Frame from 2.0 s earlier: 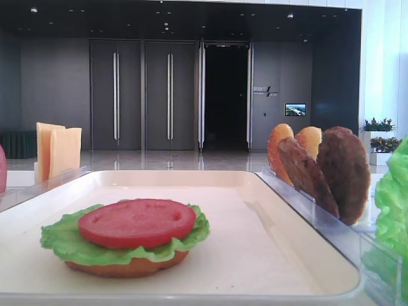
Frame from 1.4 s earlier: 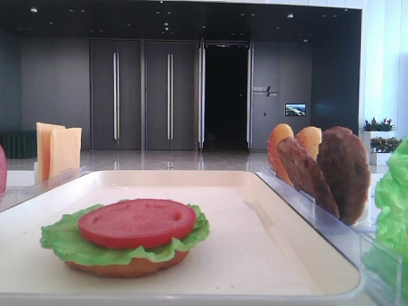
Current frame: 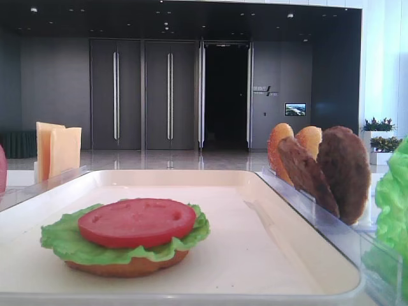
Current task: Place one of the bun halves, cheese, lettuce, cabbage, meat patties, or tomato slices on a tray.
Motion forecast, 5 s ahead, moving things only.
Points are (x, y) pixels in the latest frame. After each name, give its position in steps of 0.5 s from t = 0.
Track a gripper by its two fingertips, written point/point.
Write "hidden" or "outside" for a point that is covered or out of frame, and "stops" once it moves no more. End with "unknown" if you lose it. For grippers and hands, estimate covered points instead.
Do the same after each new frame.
brown meat patty: (309, 178) (309, 178) (309, 178) (309, 178) (309, 178) (309, 178) (309, 178) (309, 178) (309, 178) (310, 178) (311, 165)
robot's right gripper: outside outside (358, 25)/(397, 32) (307, 49)/(348, 56) (278, 43)/(326, 55) (272, 92)/(320, 100) (267, 124)/(314, 130) (267, 149)/(313, 153) (270, 165)/(314, 166) (275, 165)/(316, 165) (295, 165)/(312, 164)

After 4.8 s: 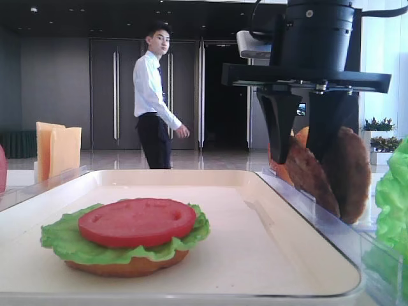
brown meat patty: (310, 178) (313, 146) (322, 98) (336, 58) (348, 32) (352, 1) hidden hidden (14, 2) (75, 91) (104, 151)
robot's right gripper: (282, 165)/(314, 165) (300, 163)/(316, 162) (307, 77)/(321, 77) (322, 36)/(338, 38) (329, 14)/(345, 18) outside outside outside outside (93, 61)/(105, 82) (113, 133)/(124, 148)

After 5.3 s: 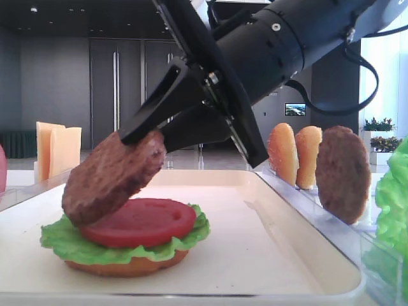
brown meat patty: (113, 177) (119, 183) (122, 188) (129, 200) (130, 204) (131, 207) stops
robot's right gripper: (119, 142)/(130, 156) (128, 154)/(139, 167) (129, 154)/(141, 167) (134, 162)/(169, 192) (156, 123)/(188, 147) (180, 56)/(210, 80) (232, 37)/(263, 58) outside outside stops

